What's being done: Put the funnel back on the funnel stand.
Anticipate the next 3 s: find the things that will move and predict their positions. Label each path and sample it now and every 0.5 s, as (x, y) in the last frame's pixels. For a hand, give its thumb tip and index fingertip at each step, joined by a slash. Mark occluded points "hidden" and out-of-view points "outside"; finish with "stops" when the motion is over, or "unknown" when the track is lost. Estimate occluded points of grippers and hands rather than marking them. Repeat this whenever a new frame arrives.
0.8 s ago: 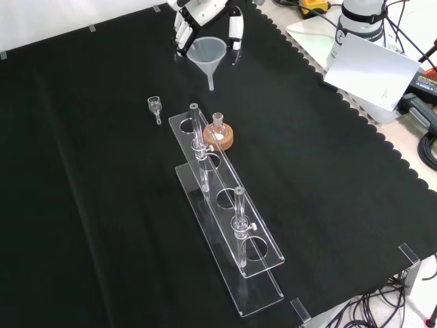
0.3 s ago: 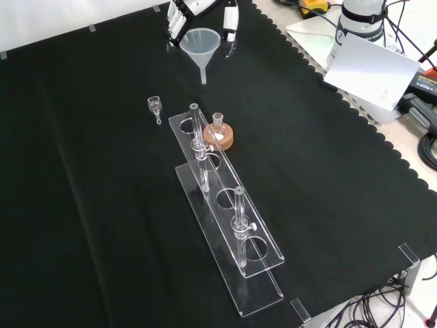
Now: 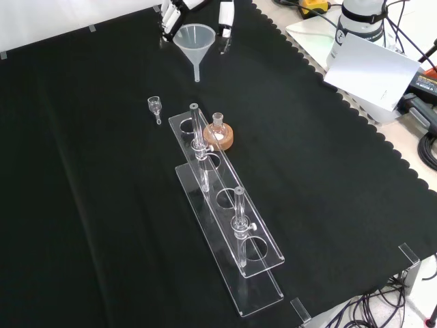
translucent plastic funnel: (195, 44) (195, 55) (180, 72) (178, 90) (182, 107) (180, 113) (184, 116)
five-fingered robot hand: (222, 53)/(163, 46) (225, 64)/(162, 59) (210, 81)/(148, 79) (208, 98)/(148, 98) (211, 113)/(153, 116) (206, 115)/(147, 119) (213, 101)/(146, 101)

